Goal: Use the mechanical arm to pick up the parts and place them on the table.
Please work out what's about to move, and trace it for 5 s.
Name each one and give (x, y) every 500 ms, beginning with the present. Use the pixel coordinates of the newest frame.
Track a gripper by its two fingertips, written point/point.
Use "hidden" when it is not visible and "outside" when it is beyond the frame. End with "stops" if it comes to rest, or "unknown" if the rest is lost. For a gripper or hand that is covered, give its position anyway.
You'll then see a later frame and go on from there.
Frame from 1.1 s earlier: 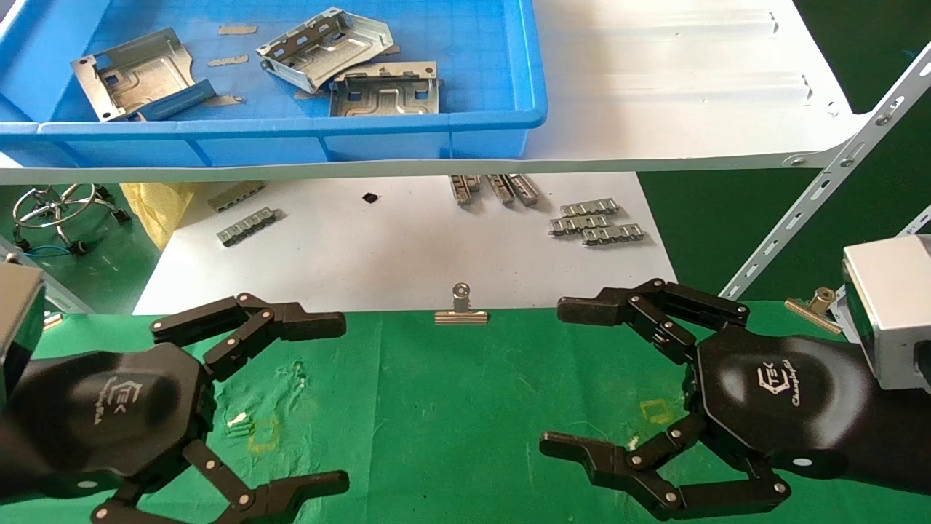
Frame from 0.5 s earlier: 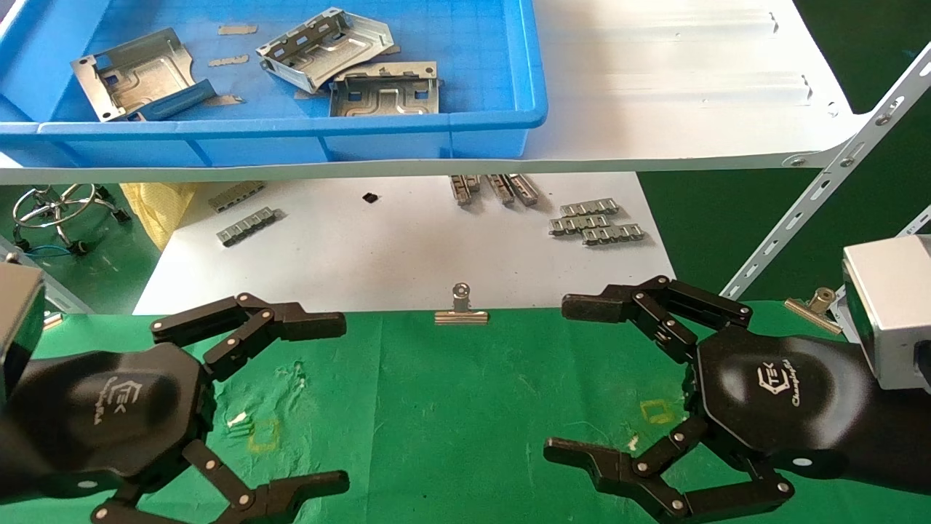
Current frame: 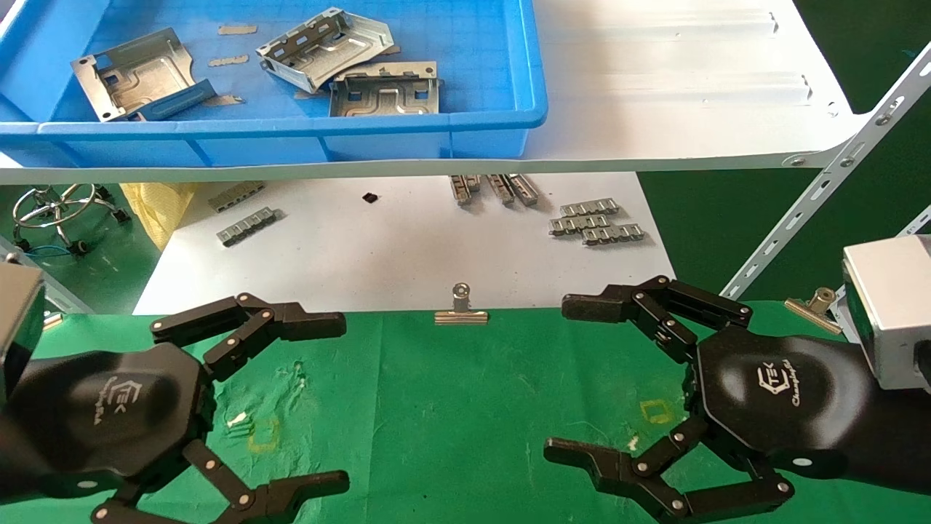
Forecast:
robot's left gripper: (342, 465)/(341, 337) (342, 465)/(341, 337) (342, 465)/(341, 337) (342, 465)/(341, 337) (342, 465)/(341, 337) (348, 451)/(346, 318) (387, 156)/(360, 59) outside (319, 17)/outside (303, 31)/outside (295, 42)/(265, 23)
robot's right gripper: (601, 431)/(604, 320) (601, 431)/(604, 320) (600, 430)/(604, 321) (592, 417)/(596, 328) (581, 390)/(583, 346) (578, 373)/(579, 361) (578, 370)/(579, 364) (578, 370)/(579, 364) (578, 371)/(579, 363) (579, 384)/(582, 351) (588, 410)/(592, 332)

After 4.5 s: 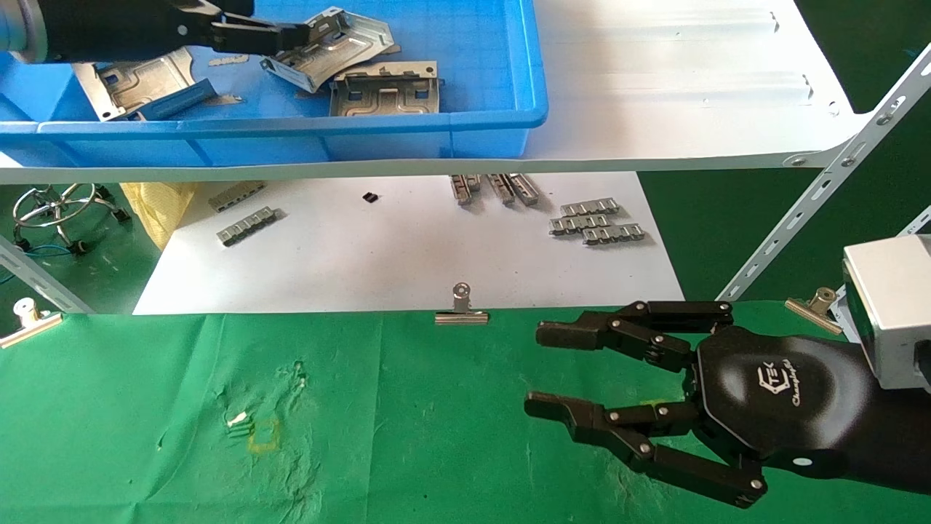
stamped silver metal bracket: (327, 49) (326, 48) (339, 40) (372, 24) (362, 136) (323, 257) (280, 372) (256, 440) (259, 436) stops
robot's left gripper: (303, 31)/outside (295, 42)/(265, 23) (300, 13)/(289, 5) outside (338, 76)/(335, 61) (274, 260)/(274, 246) (250, 377)/(251, 366) (251, 390)/(252, 378) (252, 373)/(251, 348) (255, 346)/(241, 299) (268, 351)/(250, 290)
robot's right gripper: (579, 384)/(582, 351) (588, 410)/(592, 332) (599, 428)/(602, 322) stops

